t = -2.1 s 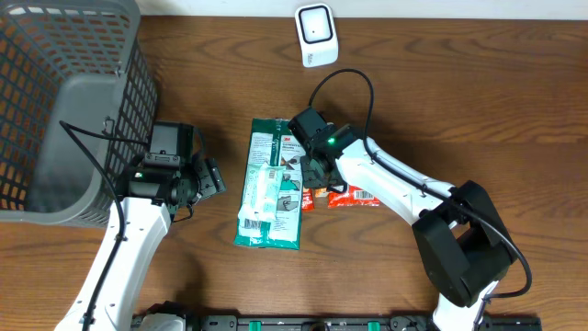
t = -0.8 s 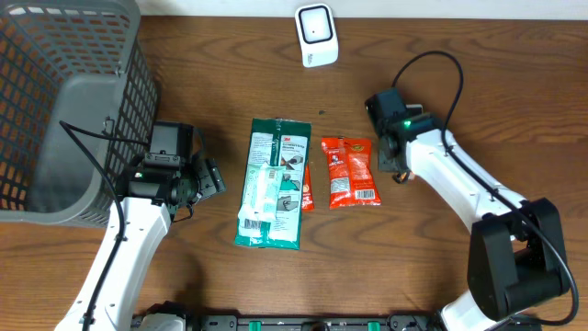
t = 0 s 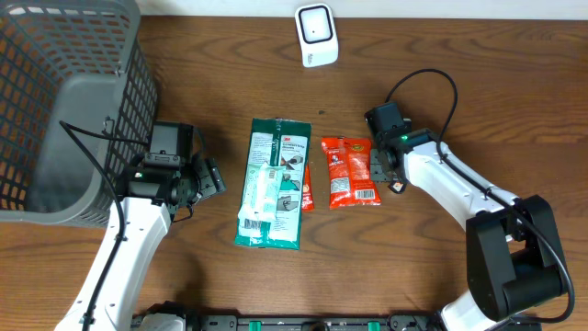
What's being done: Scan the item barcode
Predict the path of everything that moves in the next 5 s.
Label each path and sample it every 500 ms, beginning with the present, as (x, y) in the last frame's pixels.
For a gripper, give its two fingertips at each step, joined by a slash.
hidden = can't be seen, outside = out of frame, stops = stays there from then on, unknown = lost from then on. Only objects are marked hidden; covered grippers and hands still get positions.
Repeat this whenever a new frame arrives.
small orange box: (395, 175) (390, 176) (396, 176) (433, 176) (418, 173) stops
robot's right gripper: (383, 169)/(403, 170) (376, 175)/(396, 175) (398, 171)/(402, 171) (438, 170)/(438, 170) (414, 167)/(414, 167) (419, 167)/(419, 167) (406, 168)/(414, 168) (381, 171)/(397, 171) (359, 165)/(375, 165) (339, 169)/(355, 169) (344, 162)/(357, 163)

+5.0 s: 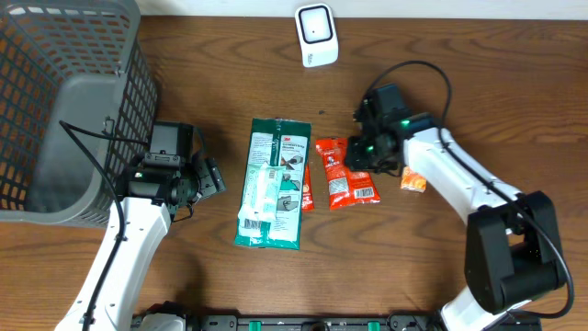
small orange box: (414, 173) (414, 173) (414, 173) (414, 173) (410, 173) (402, 173) (401, 173) (403, 172) (406, 172) (402, 168) (397, 164)
robot's right gripper: (344, 162)/(357, 163) (370, 176)/(374, 176) (364, 184)/(373, 184) (411, 158)/(429, 162) (430, 171)/(441, 177) (405, 174)/(414, 179) (406, 168)/(416, 172) (409, 170)/(413, 172) (415, 171)/(415, 171) (412, 160)/(412, 160) (403, 163)/(403, 163)

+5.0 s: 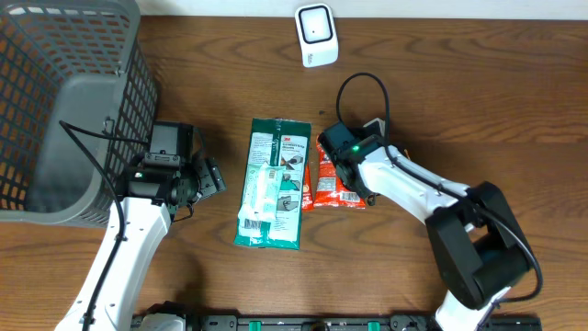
robot's right gripper: (403, 163)/(403, 163) (398, 165)/(398, 165) (387, 167)/(395, 164) (375, 170)/(393, 163) (371, 149)/(401, 142) (384, 156)/(412, 155) (383, 171)/(404, 169) (381, 170)/(395, 167) (385, 169)/(398, 166) stops

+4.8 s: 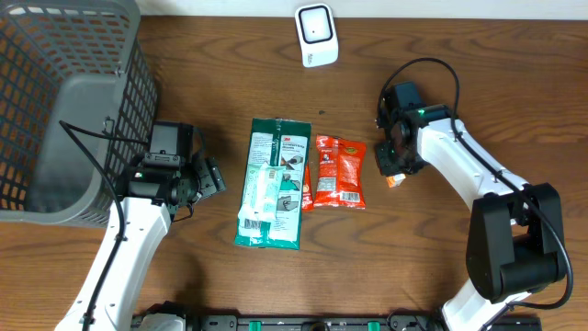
small orange box: (392, 168) (392, 168) (393, 170) (401, 107) (408, 44) (339, 24) hidden hidden hidden hidden (433, 99)
robot's right gripper: (387, 167)/(399, 164) (387, 170)/(399, 168) (393, 170)/(395, 170) (405, 126)/(407, 125) (409, 45)/(412, 45) (337, 22)/(339, 22) (325, 35)/(327, 34) (323, 26)/(325, 26) (325, 38)/(327, 37) (385, 57)/(388, 56) (433, 89)/(436, 89)

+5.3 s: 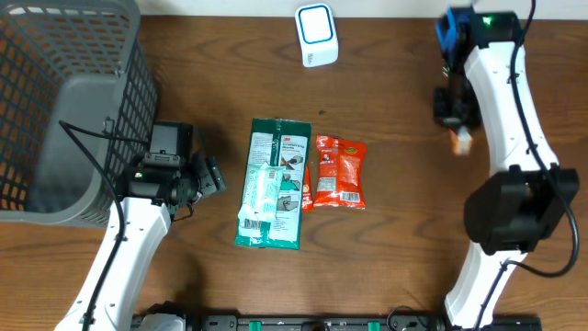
small orange box: (460, 137) hidden hidden (502, 180) stops
robot's right gripper: (465, 136)/(467, 136) (507, 185)/(509, 185) (492, 185)/(513, 192) (472, 175)/(504, 184) (436, 165)/(469, 175) (392, 159)/(421, 166) (361, 170)/(391, 172) (348, 149)/(385, 152) (339, 126)/(339, 126) (316, 129)/(316, 129) (339, 153)/(339, 153)

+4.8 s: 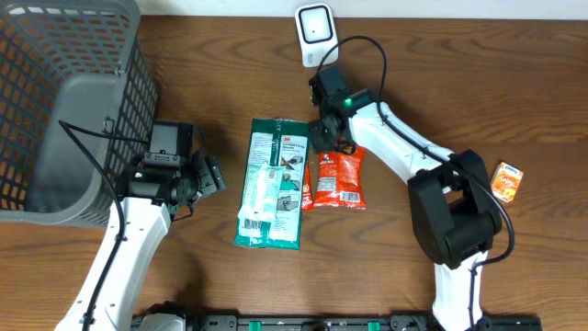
red snack bag: (340, 172) (353, 191) (353, 191) (353, 191) (355, 195) (366, 210) stops
robot's right gripper: (325, 143)/(325, 143) (368, 163)/(368, 163) (404, 170)/(404, 170) (339, 144)/(339, 144) (343, 173)/(343, 173) (388, 183)/(388, 183) (347, 186)/(347, 186) (336, 243)/(336, 243) (326, 215)/(328, 214) (325, 192)/(326, 191) (331, 203)/(335, 201)

